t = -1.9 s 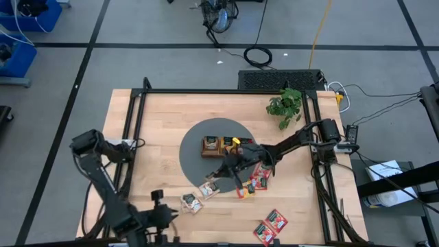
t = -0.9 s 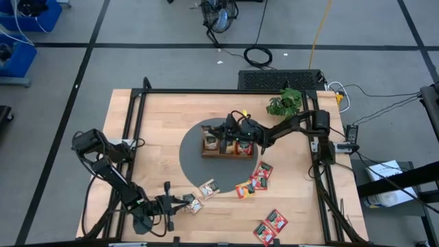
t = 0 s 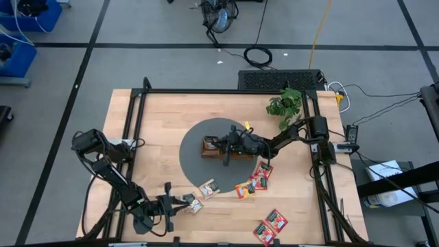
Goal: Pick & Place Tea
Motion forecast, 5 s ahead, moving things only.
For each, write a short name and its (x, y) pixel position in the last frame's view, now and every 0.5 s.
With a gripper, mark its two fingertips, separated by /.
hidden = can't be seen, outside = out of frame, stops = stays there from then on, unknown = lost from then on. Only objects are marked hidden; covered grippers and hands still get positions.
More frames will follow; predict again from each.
beige tea bag: (209, 189) (209, 189) (209, 189) (209, 189) (209, 188) (209, 184) (209, 165) (210, 147) stops
robot's left gripper: (191, 205)/(191, 206) (194, 200)/(194, 202) (196, 180)/(197, 187) (209, 175)/(209, 186) (210, 178)/(210, 180) (210, 178)/(210, 178) (206, 163)/(206, 164) (209, 144)/(209, 144) (211, 143)/(211, 143) stops
robot's right gripper: (211, 141)/(211, 141) (209, 145)/(209, 145) (216, 171)/(216, 171) (213, 177)/(213, 177) (211, 176)/(211, 176) (212, 179)/(212, 177) (236, 175)/(235, 169) (248, 184)/(248, 184) stops

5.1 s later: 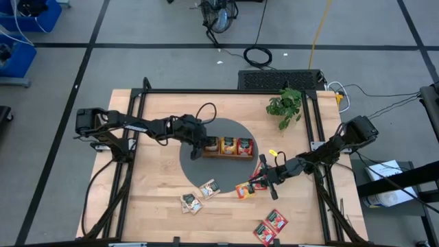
robot's left gripper: (212, 143)/(212, 145) (213, 136)/(213, 146) (213, 176)/(213, 178) (217, 195)/(217, 196) (218, 190)/(218, 191) (230, 179)/(230, 179) (231, 193)/(231, 194) (234, 198)/(234, 199) (251, 201)/(251, 201) (256, 192)/(256, 192) (257, 190)/(257, 190)
robot's right gripper: (247, 182)/(247, 182) (247, 182)/(247, 182) (248, 183)/(247, 183) (248, 180)/(248, 179) (248, 180)/(248, 180) (252, 177)/(252, 177) (253, 177)/(253, 177) (256, 185)/(256, 184) (265, 172)/(265, 172) (266, 176)/(267, 174) (266, 178)/(267, 175)

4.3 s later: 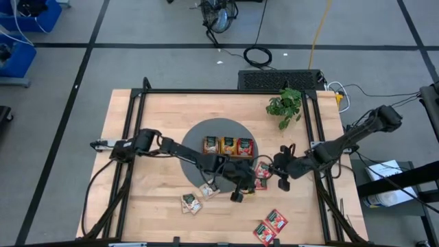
red tea bag: (258, 183) (258, 183) (258, 183) (258, 185) (258, 187) (258, 188) stops
robot's right gripper: (267, 171)/(268, 171) (265, 178)/(266, 174) (265, 180)/(266, 176) (263, 180)/(265, 176) (265, 182)/(266, 179) (264, 185)/(265, 182) (264, 186)/(264, 183) (271, 193)/(272, 190) (273, 196)/(274, 194) (268, 196)/(269, 194) (266, 191)/(267, 188)

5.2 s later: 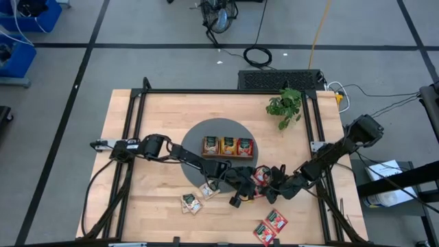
red tea bag: (258, 189) (258, 188) (258, 185) (260, 179) (258, 164) (248, 148) (240, 144) (240, 145) (241, 146) stops
robot's left gripper: (255, 195)/(255, 195) (255, 195)/(255, 195) (256, 195)/(256, 196) (247, 193)/(244, 197) (229, 189)/(227, 193) (221, 178)/(220, 182) (205, 170)/(206, 174) (201, 170)/(202, 174) stops
robot's right gripper: (265, 187)/(267, 184) (266, 186)/(267, 183) (265, 182)/(265, 182) (264, 179)/(264, 179) (263, 165)/(263, 165) (255, 142)/(255, 142) (246, 145)/(246, 145) (245, 146)/(245, 146) (243, 145)/(243, 145) (241, 144)/(241, 138) (245, 140)/(246, 132)

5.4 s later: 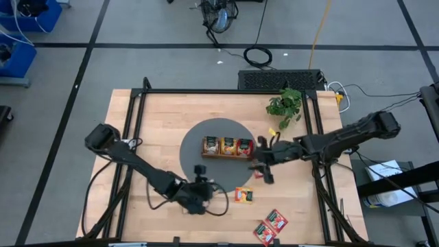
robot's left gripper: (216, 183)/(216, 188) (231, 187)/(230, 192) (232, 188)/(230, 192) (236, 185)/(234, 189) (235, 185)/(234, 190) (232, 191)/(230, 195) (234, 193)/(232, 197) (235, 201)/(233, 205) (240, 197)/(238, 201) (241, 192)/(239, 196) (242, 190)/(241, 194)
robot's right gripper: (246, 168)/(245, 160) (255, 197)/(253, 190) (246, 211)/(245, 206) (249, 210)/(249, 210) (248, 207)/(248, 207) (248, 198)/(248, 198) (250, 186)/(250, 186) (245, 182)/(246, 178) (248, 182)/(250, 177) (249, 184)/(251, 180) (250, 189)/(251, 184)

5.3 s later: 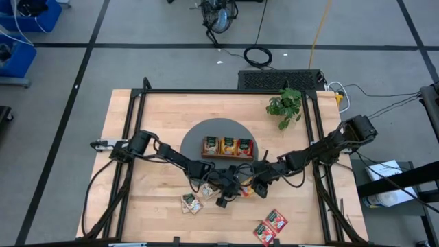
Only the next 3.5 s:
yellow tea bag: (246, 187) (246, 183) (246, 179) (246, 174) (238, 162) (230, 149) (227, 145) (228, 149)
robot's left gripper: (243, 189)/(241, 194) (243, 189)/(241, 194) (236, 190)/(234, 195) (216, 186)/(215, 190) (216, 186)/(214, 190) (215, 189)/(214, 193) stops
robot's right gripper: (251, 187)/(252, 183) (253, 182)/(253, 182) (250, 180)/(250, 180) (246, 171)/(246, 171) (241, 154)/(241, 154) (229, 146)/(229, 146) (224, 143)/(224, 143) (228, 146)/(228, 146)

